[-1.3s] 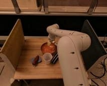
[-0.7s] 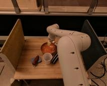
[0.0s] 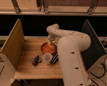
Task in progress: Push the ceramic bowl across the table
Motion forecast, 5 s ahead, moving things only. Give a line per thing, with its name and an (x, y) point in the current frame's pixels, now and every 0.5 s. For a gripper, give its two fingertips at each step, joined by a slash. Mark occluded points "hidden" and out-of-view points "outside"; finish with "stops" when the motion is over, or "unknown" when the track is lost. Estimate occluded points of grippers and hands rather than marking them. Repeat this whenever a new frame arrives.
orange ceramic bowl: (49, 49) (49, 49) (49, 49) (49, 49) (49, 49) (49, 49) (49, 49) (49, 49) (48, 48) (45, 45) (42, 42)
robot's right gripper: (53, 42)/(48, 47) (53, 42)/(48, 47) (52, 43)/(49, 46) (47, 45)/(47, 45) (49, 47)/(48, 48) (48, 48)/(48, 48) (51, 51)/(50, 52) (51, 55)/(51, 56) (53, 57)/(52, 58) (50, 52)/(50, 52) (47, 46)/(47, 47)

